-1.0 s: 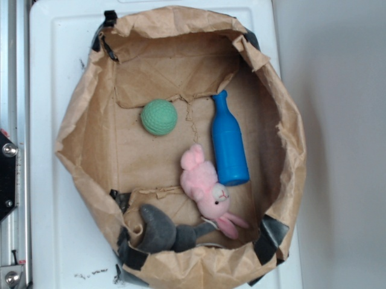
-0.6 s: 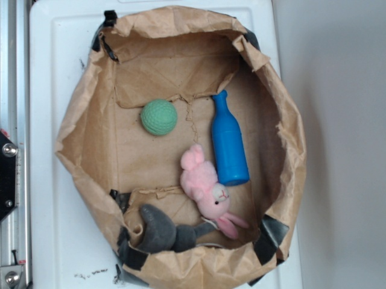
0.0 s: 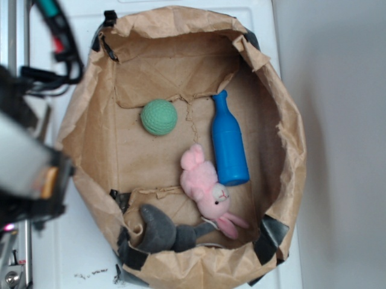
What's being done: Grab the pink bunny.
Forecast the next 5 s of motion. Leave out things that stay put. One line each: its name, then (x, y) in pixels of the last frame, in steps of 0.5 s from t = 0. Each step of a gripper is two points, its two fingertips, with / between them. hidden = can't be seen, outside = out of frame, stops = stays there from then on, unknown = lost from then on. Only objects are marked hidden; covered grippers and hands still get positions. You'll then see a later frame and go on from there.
pink plush bunny: (207, 190) (207, 190) (207, 190) (207, 190) (207, 190) (207, 190) (207, 190) (204, 188) (199, 184) hidden hidden
black robot gripper: (46, 114)/(51, 182) (96, 112)/(99, 181) (113, 116)/(115, 182) (185, 121)/(181, 181) (220, 93)/(208, 154) (205, 88)/(193, 146) (192, 148)/(181, 199) (205, 156)/(193, 197) (204, 160)/(193, 187) (183, 152)/(175, 177) (175, 148)/(167, 173)

